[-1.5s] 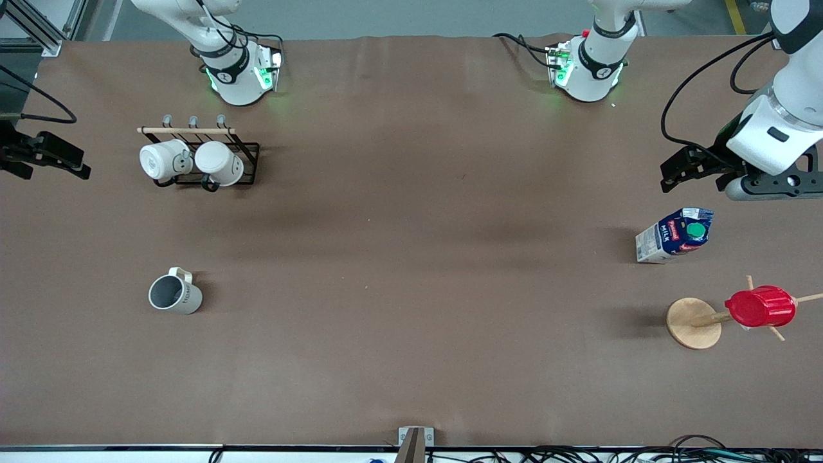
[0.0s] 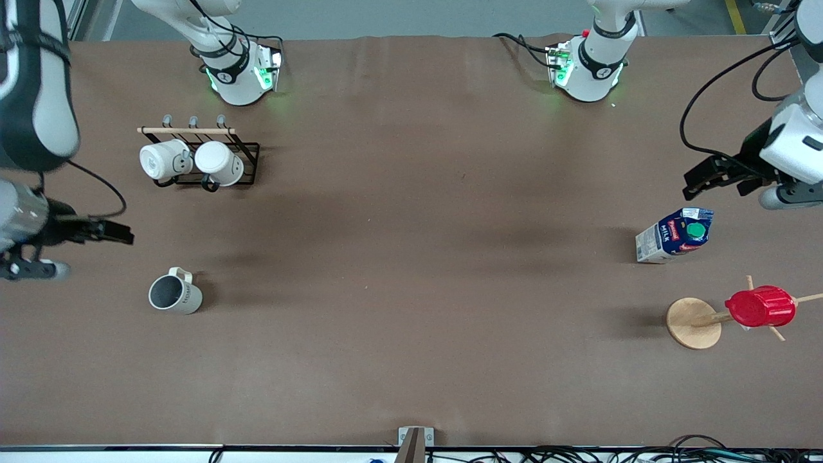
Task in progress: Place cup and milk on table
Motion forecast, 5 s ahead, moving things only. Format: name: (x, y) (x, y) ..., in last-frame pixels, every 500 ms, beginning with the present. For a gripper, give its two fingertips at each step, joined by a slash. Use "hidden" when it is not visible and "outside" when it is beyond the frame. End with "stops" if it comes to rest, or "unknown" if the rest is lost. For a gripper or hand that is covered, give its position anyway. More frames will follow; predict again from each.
white mug with dark interior: (175, 292) (175, 292) (175, 292) (176, 291) (210, 274) (244, 256) (279, 239) (331, 235) (384, 230) (403, 229) (404, 230)
blue and white milk carton: (674, 235) (674, 235) (674, 235) (674, 235) (674, 235) (674, 235) (674, 235) (669, 238) (665, 240) (619, 237) (550, 232)
left gripper: (132, 240)/(130, 230) (146, 260)/(145, 248) (160, 280)/(161, 267) (175, 299)/(177, 284) (206, 281)/(208, 265) (237, 263)/(240, 247) (270, 245)/(273, 230) (327, 241)/(329, 226) (384, 237)/(386, 223) (400, 236)/(402, 222) (393, 236)/(394, 222)
right gripper: (685, 197)/(685, 177) (683, 212)/(682, 192) (681, 226)/(679, 207) (679, 240)/(676, 221) (681, 239)/(678, 220) (683, 237)/(680, 219) (684, 235)/(681, 217) (678, 234)/(676, 216) (673, 233)/(671, 214) (625, 232)/(623, 213) (552, 231)/(551, 212)

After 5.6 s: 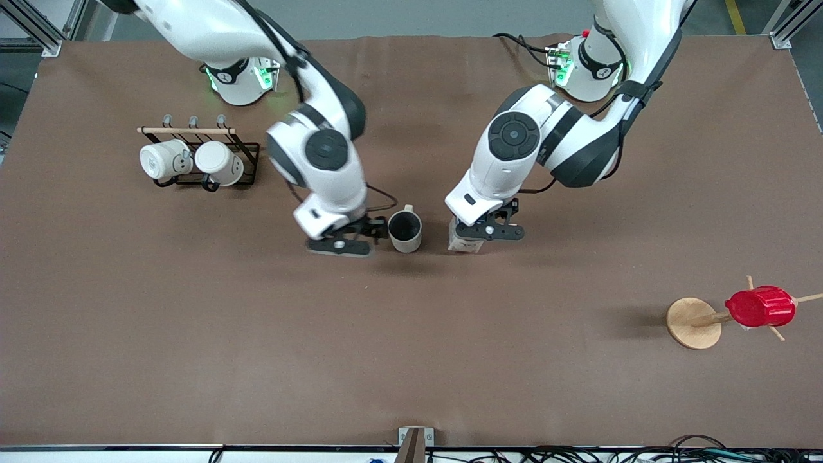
blue and white milk carton: (467, 226) (461, 223) (455, 222) (446, 223) stops
left gripper: (385, 237)/(386, 223) (211, 221)/(211, 207) (93, 204)/(91, 189) (64, 186)/(60, 170) stops
right gripper: (465, 229)/(465, 211) (459, 226)/(459, 209) (452, 224)/(452, 207) (445, 225)/(445, 208) (446, 226)/(446, 210) (447, 228)/(447, 211) (448, 223)/(445, 205) (515, 217)/(507, 198) (546, 221)/(540, 201) (593, 216)/(588, 195) (647, 193)/(646, 170)

